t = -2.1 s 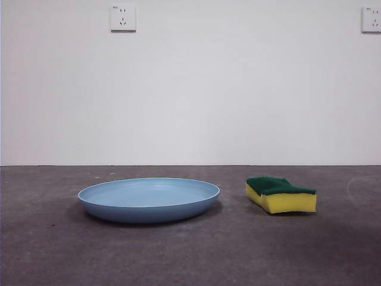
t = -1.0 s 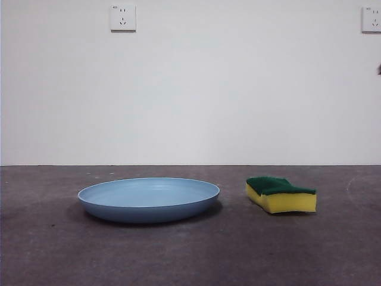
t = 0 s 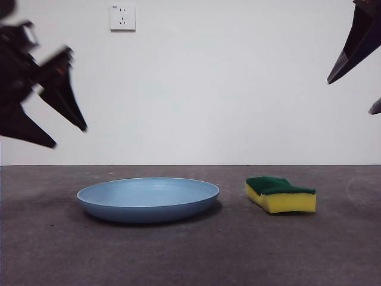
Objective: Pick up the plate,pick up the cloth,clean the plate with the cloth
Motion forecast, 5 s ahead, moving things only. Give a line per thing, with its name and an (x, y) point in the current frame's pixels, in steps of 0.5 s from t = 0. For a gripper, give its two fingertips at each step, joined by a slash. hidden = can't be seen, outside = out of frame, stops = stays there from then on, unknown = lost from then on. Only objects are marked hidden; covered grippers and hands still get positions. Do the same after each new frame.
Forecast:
blue plate: (149, 200) (149, 199) (143, 165) (112, 78) (104, 82) (115, 106) (170, 98) (177, 100) (183, 90) (184, 87) (173, 112)
green and yellow sponge: (280, 195) (280, 195) (280, 195) (280, 195) (277, 198) (264, 104) (203, 85) (235, 105) (199, 88) (178, 76) (225, 51)
left gripper: (85, 129)/(55, 146) (107, 192)/(77, 201) (97, 152)/(86, 155) (62, 62)/(55, 65) (55, 66)/(49, 68) (66, 87)/(59, 89) (116, 78)/(110, 79) (123, 78)/(117, 79) (128, 72)/(122, 74) (129, 70)/(123, 72) (119, 94)/(113, 96)
right gripper: (329, 82)/(370, 113) (332, 85)/(374, 116) (299, 82)/(340, 101) (262, 164)/(301, 166) (274, 192)/(286, 191) (266, 98)/(274, 99) (204, 78)/(212, 81) (234, 100)/(242, 101) (202, 85)/(210, 86) (181, 73)/(189, 74) (226, 47)/(234, 47)

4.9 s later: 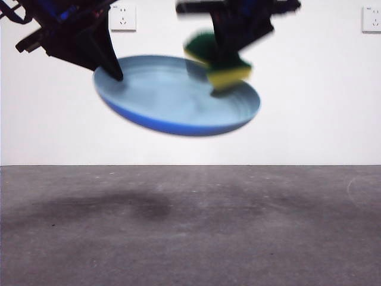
blue plate: (177, 95) (156, 177) (146, 192) (140, 200) stops
green and yellow sponge: (218, 61) (255, 11) (280, 16) (265, 97) (259, 190) (248, 190) (244, 190) stops
left gripper: (121, 80)/(115, 82) (110, 149)/(104, 150) (99, 178)/(92, 179) (114, 116)/(73, 115) (95, 9)/(50, 17) (86, 8)/(40, 16) (74, 18)/(37, 23) (60, 8)/(50, 10) outside outside outside
right gripper: (220, 58)/(228, 58) (251, 5)/(259, 5) (276, 10)/(284, 11) (265, 92)/(274, 92) (256, 189)/(275, 188) (244, 186)/(296, 184) (254, 122)/(294, 125) (264, 38)/(269, 39) outside (348, 4)/(351, 6) (350, 3)/(353, 5)

